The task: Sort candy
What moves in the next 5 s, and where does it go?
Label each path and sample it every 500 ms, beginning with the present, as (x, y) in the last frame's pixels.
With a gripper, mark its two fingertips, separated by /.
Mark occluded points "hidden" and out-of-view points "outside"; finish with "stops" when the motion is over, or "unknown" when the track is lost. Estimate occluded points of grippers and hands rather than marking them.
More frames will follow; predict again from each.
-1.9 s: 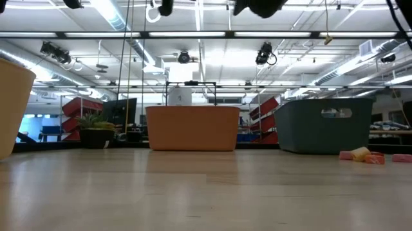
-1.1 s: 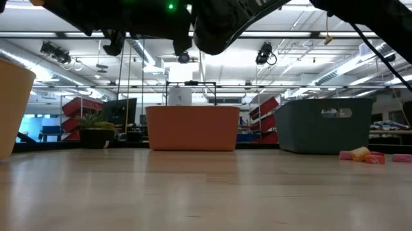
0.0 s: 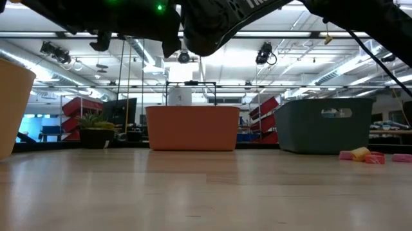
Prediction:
orange wrapped candy: (15, 0) (7, 12) (5, 22) (8, 47) hidden hidden hidden hidden hidden hidden hidden
robot's right gripper: outside outside/(6, 3) outside/(5, 14) (1, 36)/(8, 41) outside/(12, 45) (4, 32)/(20, 41) (184, 52)/(186, 57) (265, 29)/(265, 32) (275, 3)/(276, 6) (303, 51)/(304, 53) (336, 113)/(336, 113)

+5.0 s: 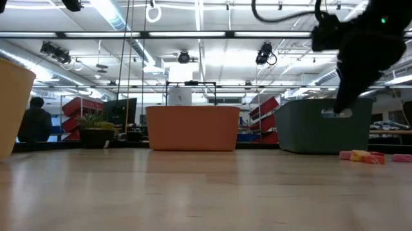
pink wrapped candy: (348, 155) (348, 155) (348, 155) (348, 155) (348, 155) (349, 155) (349, 155) (327, 133) (273, 77) (220, 27) hidden
robot's right gripper: (336, 113)/(336, 113) (350, 140)/(351, 139) (343, 144)/(345, 142) (337, 144)/(340, 142) (342, 150)/(344, 148) (348, 161)/(352, 159) (349, 162)/(352, 160) (349, 158)/(350, 158) (272, 90)/(273, 92) (224, 24)/(224, 26) outside

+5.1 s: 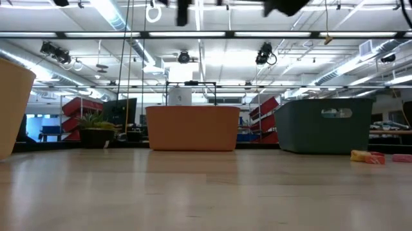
pink wrapped candy: hidden hidden (18, 32) (6, 53) hidden hidden hidden hidden hidden hidden hidden
red wrapped candy: (375, 159) (375, 159) (375, 159) (375, 159) (375, 159) (375, 159) (375, 159) (375, 159) (375, 159) (383, 160) (396, 160)
robot's right gripper: outside outside (11, 29)/(15, 32) (1, 44)/(13, 52) outside/(12, 44) (106, 52)/(112, 65) (214, 61)/(215, 69) (312, 106)/(310, 110) (365, 134)/(359, 134) (364, 158)/(358, 153) (371, 169)/(364, 164)

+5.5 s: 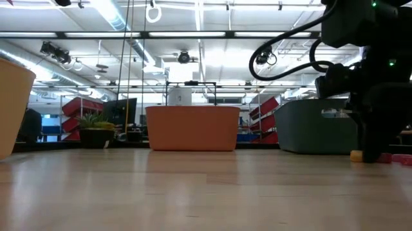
yellow wrapped candy: (360, 156) (313, 127) (266, 98) (214, 37) hidden hidden hidden hidden hidden hidden hidden
robot's right gripper: (370, 169)/(368, 167) (362, 160)/(361, 159) (294, 133)/(294, 134) (211, 27)/(211, 32) outside outside (13, 3)/(20, 8) outside outside/(3, 25) outside outside

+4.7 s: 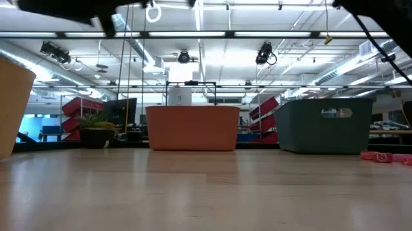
robot's right gripper: outside (108, 5)/(113, 19) (187, 52)/(188, 60) (204, 21)/(203, 25) (192, 5)/(192, 10) (242, 41)/(241, 45) (333, 113)/(333, 116) outside (387, 144)/(382, 146) (384, 144)/(376, 145) (381, 150)/(378, 151)

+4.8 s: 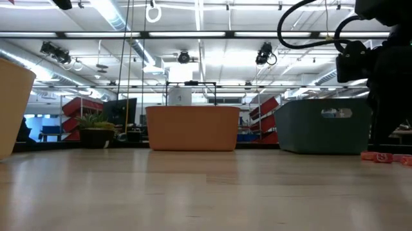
dark red wrapped candy: (383, 158) (383, 158) (383, 156) (367, 145) (293, 95) (236, 29) hidden hidden hidden (31, 25) (12, 40)
robot's right gripper: (379, 142)/(376, 145) (386, 168)/(382, 165) (389, 170)/(387, 169) (375, 156)/(374, 155) (278, 93)/(278, 95) (226, 20)/(227, 24) outside/(173, 2) outside outside (18, 15)/(23, 19) (7, 33)/(12, 36)

